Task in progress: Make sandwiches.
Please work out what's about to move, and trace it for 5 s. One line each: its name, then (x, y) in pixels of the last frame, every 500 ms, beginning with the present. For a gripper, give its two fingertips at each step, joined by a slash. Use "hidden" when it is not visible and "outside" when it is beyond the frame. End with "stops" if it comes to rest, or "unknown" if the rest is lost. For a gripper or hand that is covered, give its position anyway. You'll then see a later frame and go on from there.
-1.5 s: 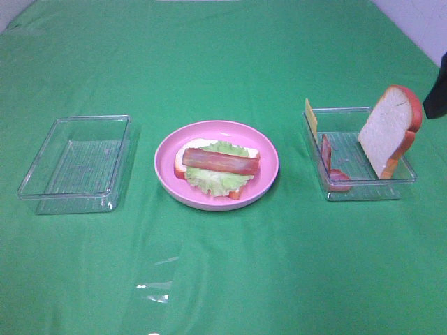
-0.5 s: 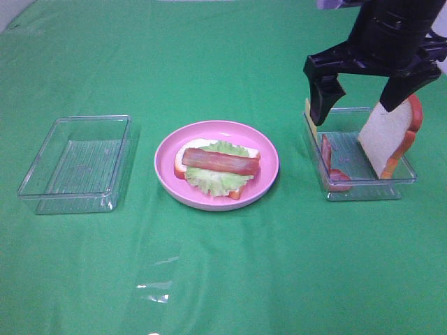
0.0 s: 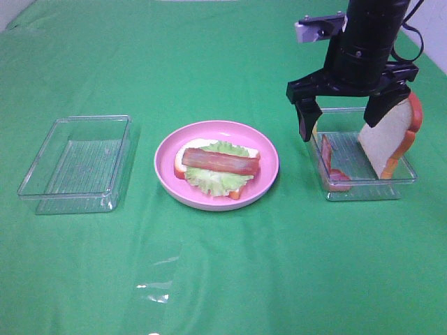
bacon strip: (332, 166) (334, 166) (335, 167) (339, 161) (354, 130) (351, 109) (313, 107) (264, 117) (214, 127) (204, 140) (219, 150)
black robot gripper: (306, 141)/(370, 126) (316, 146)/(359, 135) (326, 151)/(349, 144) (337, 149)/(343, 145) (352, 116)/(358, 112) (351, 92)/(357, 88) (316, 90)/(322, 85) (268, 103)/(274, 98) (219, 115)/(225, 111) (215, 133)/(221, 128) (226, 148)/(245, 138)

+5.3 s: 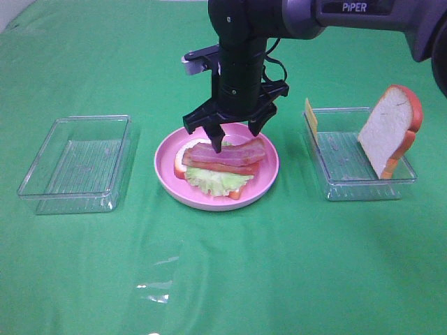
yellow cheese slice: (312, 124) (312, 124) (312, 124) (312, 124) (312, 124) (312, 124) (314, 126) (322, 119) (325, 78) (271, 101) (206, 132)
black robot gripper: (218, 152)/(255, 135) (214, 114)/(269, 88) (253, 88)/(312, 65) (296, 71)/(359, 58) (286, 108)/(342, 96) (282, 132)/(336, 119) (309, 127)/(321, 123) (319, 115)/(324, 111) (322, 73)/(327, 68) (268, 95)/(273, 91) (202, 129)/(207, 124)

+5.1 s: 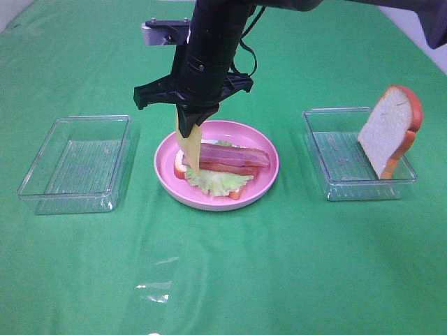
yellow cheese slice: (189, 140) (204, 159) (212, 160) (217, 161) (217, 161) (217, 161) (217, 161) (217, 161) (217, 161) (217, 161) hidden
white bread slice: (390, 131) (390, 131) (390, 131) (390, 131) (390, 131) (390, 131) (378, 117) (356, 91) (333, 65) (240, 99) (207, 125)
black robot gripper: (184, 137)/(190, 133) (211, 151)/(217, 146) (210, 153)/(235, 138) (232, 124)/(286, 99) (321, 72)/(384, 57) (372, 85)/(439, 81) (365, 94)/(422, 92) (351, 77)/(393, 70) (338, 59)/(364, 49) (245, 93)/(267, 83) (214, 112)/(244, 101)

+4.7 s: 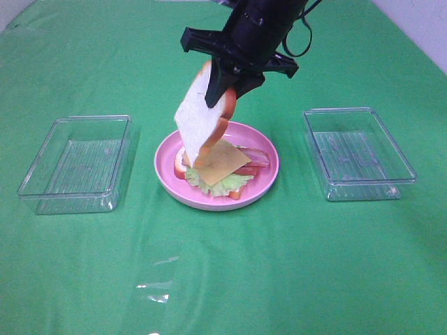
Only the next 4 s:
white bread slice: (205, 114) (208, 131) (212, 148) (214, 159) stops
black robot gripper: (210, 107)/(232, 98) (217, 114)/(250, 103) (223, 120)/(269, 108) (248, 131)/(305, 115) (311, 152)/(379, 127) (353, 166)/(427, 135) outside outside outside

